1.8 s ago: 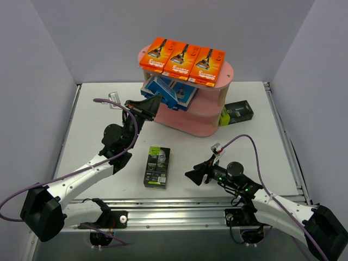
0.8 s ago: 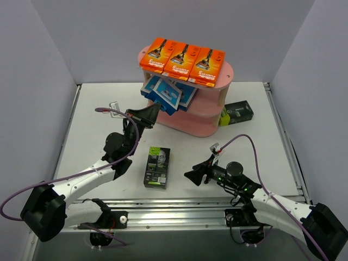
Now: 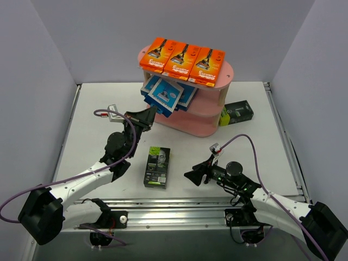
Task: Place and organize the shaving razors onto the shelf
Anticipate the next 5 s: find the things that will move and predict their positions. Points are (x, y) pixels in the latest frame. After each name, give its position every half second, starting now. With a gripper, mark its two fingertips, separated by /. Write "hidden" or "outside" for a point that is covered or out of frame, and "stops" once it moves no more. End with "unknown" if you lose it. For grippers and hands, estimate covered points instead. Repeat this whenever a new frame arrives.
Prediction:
blue razor box: (164, 96) (164, 97) (166, 95) (167, 93) (169, 92) (169, 90) (169, 89) stops
robot's left gripper: (156, 106)/(156, 106) (154, 108)/(154, 108) (157, 108)/(157, 108) (160, 105)/(160, 105) (161, 102)/(161, 102) (160, 98)/(160, 98) stops

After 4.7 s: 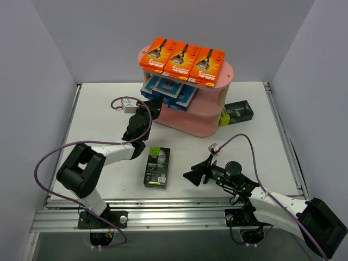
robot's left gripper: (161, 96)/(161, 96) (160, 97)/(161, 95) (160, 97)/(161, 95) (160, 97)/(161, 94) (159, 99)/(160, 96) (153, 98)/(154, 95) (134, 108)/(134, 107) (132, 147)/(135, 145) (138, 165)/(142, 163) (141, 172)/(144, 170) (145, 177)/(149, 175)
robot's right gripper: (183, 174)/(189, 168) (183, 174)/(189, 168) (183, 174)/(189, 168) (183, 174)/(189, 168) (183, 174)/(189, 168) (183, 174)/(189, 168) (183, 175)/(189, 169) (188, 166)/(196, 163) (189, 163)/(196, 163) (170, 171)/(177, 170) (158, 166)/(166, 164)

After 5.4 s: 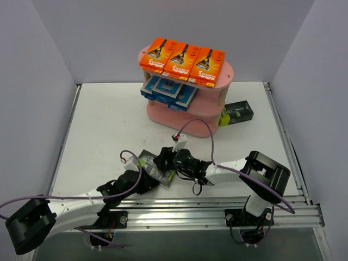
black and green razor box: (156, 169) (160, 166) (160, 165) (160, 165) (160, 165) (160, 164) (162, 163) (165, 163) (167, 163) (167, 162) (167, 160)
robot's left gripper: (155, 184)/(159, 182) (159, 178)/(164, 176) (149, 164)/(154, 162) (134, 159)/(139, 156) (133, 158)/(138, 154) (136, 160)/(141, 156) (138, 160)/(142, 157) (141, 163)/(146, 160) (139, 168)/(145, 163) (141, 169)/(145, 163) (144, 163)/(147, 159)
robot's right gripper: (153, 160)/(162, 157) (158, 152)/(168, 150) (175, 159)/(185, 157) (179, 168)/(189, 168) (175, 171)/(184, 170) (169, 168)/(178, 168) (171, 162)/(180, 162) (174, 158)/(183, 158) stops

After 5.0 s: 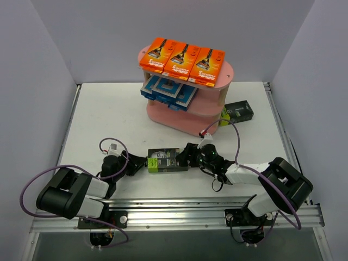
black and green razor box: (167, 160) (167, 160) (168, 159) (169, 158) (171, 158) (162, 154) (160, 157) (159, 153) (163, 145) (164, 136) (165, 130)
robot's left gripper: (144, 163)/(147, 159) (145, 161)/(147, 156) (147, 160)/(149, 155) (148, 158)/(149, 157) (149, 155)/(149, 155) (142, 149)/(142, 149) (139, 154)/(139, 154) (139, 144)/(139, 144) (143, 132)/(143, 132) (145, 125)/(145, 125) (145, 119)/(145, 119)
robot's right gripper: (176, 157)/(185, 157) (176, 157)/(185, 157) (177, 156)/(185, 157) (177, 156)/(185, 156) (180, 154)/(189, 154) (188, 158)/(196, 158) (190, 165)/(199, 165) (193, 163)/(202, 163) stops

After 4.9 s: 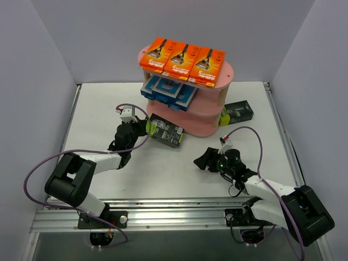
robot's left gripper: (145, 120)/(145, 120) (144, 118)/(144, 118) (143, 117)/(143, 117) (142, 117)/(142, 117) (143, 117)/(143, 117) (145, 119)/(145, 119) (147, 117)/(147, 117) (147, 115)/(147, 115) (147, 115)/(147, 115) (147, 114)/(147, 114) (144, 113)/(144, 113)

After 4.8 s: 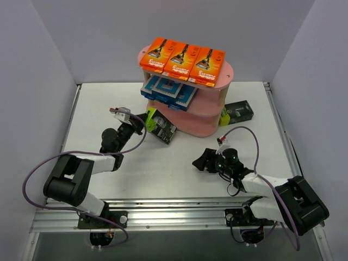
black and green razor box: (161, 126) (160, 129) (160, 133) (165, 142) (172, 153) (173, 152) (172, 147) (172, 142) (173, 139) (174, 136) (176, 134)
robot's left gripper: (147, 114)/(147, 114) (142, 120)/(142, 120) (140, 128)/(140, 128) (144, 136)/(144, 136) (153, 152)/(153, 152) (154, 156)/(154, 155) (155, 153)/(155, 153) (156, 150)/(156, 150) (158, 146)/(158, 146) (159, 141)/(159, 141) (159, 139)/(159, 139)
robot's right gripper: (193, 163)/(202, 163) (193, 162)/(202, 163) (193, 159)/(201, 161) (185, 154)/(194, 156) (182, 151)/(190, 154) (183, 151)/(190, 154) (184, 150)/(189, 151) (182, 139)/(187, 140) (183, 131)/(188, 131) (187, 129)/(191, 129) (186, 127)/(191, 128)

